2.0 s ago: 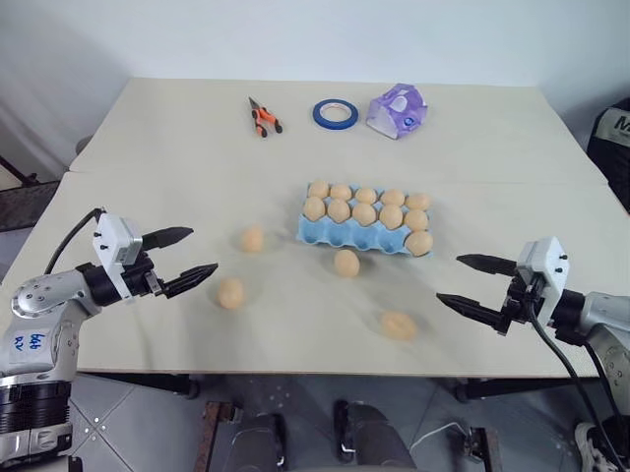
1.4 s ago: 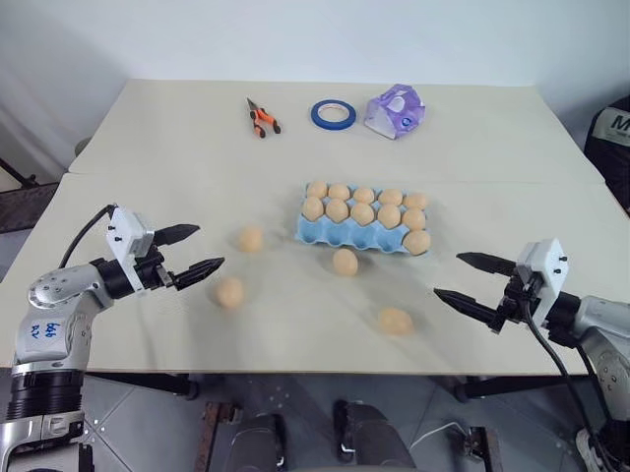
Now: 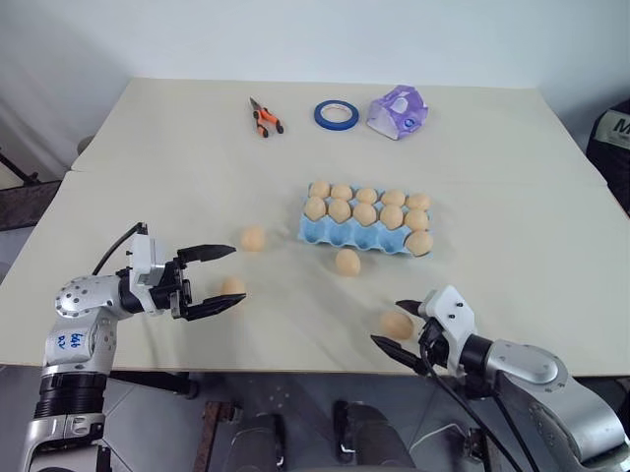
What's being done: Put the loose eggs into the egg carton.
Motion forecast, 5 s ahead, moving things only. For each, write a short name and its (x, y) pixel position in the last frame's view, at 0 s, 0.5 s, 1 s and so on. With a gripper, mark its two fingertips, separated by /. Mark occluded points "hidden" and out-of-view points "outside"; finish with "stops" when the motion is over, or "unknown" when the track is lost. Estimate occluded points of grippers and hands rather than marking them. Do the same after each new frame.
brown egg: (397, 325) (396, 301) (394, 250) (389, 234) (389, 235) (390, 235) (391, 236) (391, 236) hidden (391, 236) (391, 236)
brown egg: (345, 263) (345, 263) (345, 263) (345, 263) (345, 263) (345, 263) (345, 263) (339, 265) (352, 208) (360, 229) (360, 233)
left gripper: (237, 249)/(247, 294) (232, 245)/(245, 290) (233, 242)/(246, 287) (232, 239)/(247, 284) (230, 237)/(245, 281) (227, 234)/(243, 278) (224, 231)/(241, 274) (219, 231)/(238, 274) (219, 233)/(238, 275) (222, 227)/(242, 269) (214, 225)/(237, 265)
right gripper: (395, 303)/(370, 335) (403, 289)/(380, 305) (403, 234)/(375, 252) (399, 211)/(367, 233) (387, 223)/(355, 246) (374, 237)/(343, 261) (360, 251)/(331, 275) (345, 254)/(324, 272) (364, 202)/(342, 211) (369, 214)/(348, 230) (373, 207)/(345, 238)

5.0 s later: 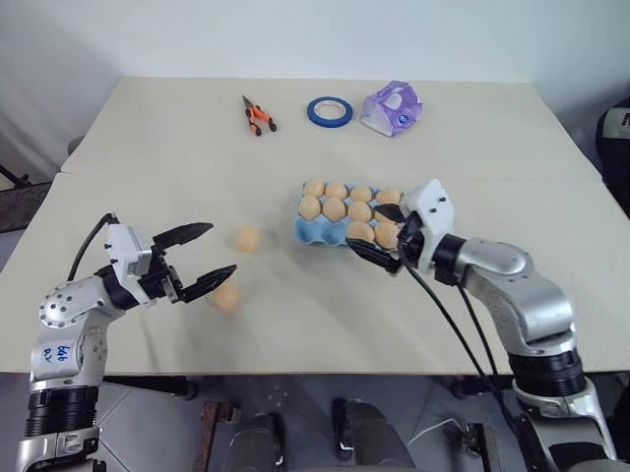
brown egg: (229, 293) (229, 293) (229, 293) (229, 293) (231, 290) (273, 256) (324, 216) (337, 231) stops
left gripper: (214, 225)/(237, 265) (145, 255)/(185, 281) (137, 286)/(182, 310) (209, 274)/(246, 294) (219, 281)/(247, 291) (261, 248)/(287, 258) (313, 209)/(337, 219) (331, 194)/(363, 216) (282, 255)/(308, 280) (179, 265)/(211, 285) (219, 231)/(247, 253)
right gripper: (373, 207)/(345, 238) (418, 260)/(408, 300) (433, 259)/(427, 301) (423, 254)/(416, 295) (423, 253)/(413, 294) (425, 255)/(413, 295) (427, 259)/(412, 297) (429, 261)/(412, 297) (429, 260)/(412, 297) (428, 256)/(413, 295) (425, 252)/(411, 290)

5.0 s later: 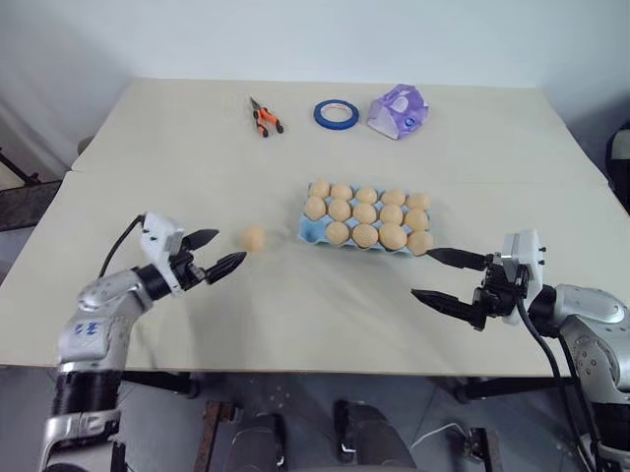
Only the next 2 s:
brown egg: (254, 238) (254, 238) (260, 226) (290, 217) (313, 228)
left gripper: (219, 231)/(247, 253) (243, 225)/(268, 244) (265, 215)/(283, 228) (297, 196)/(313, 216) (314, 190)/(333, 218)

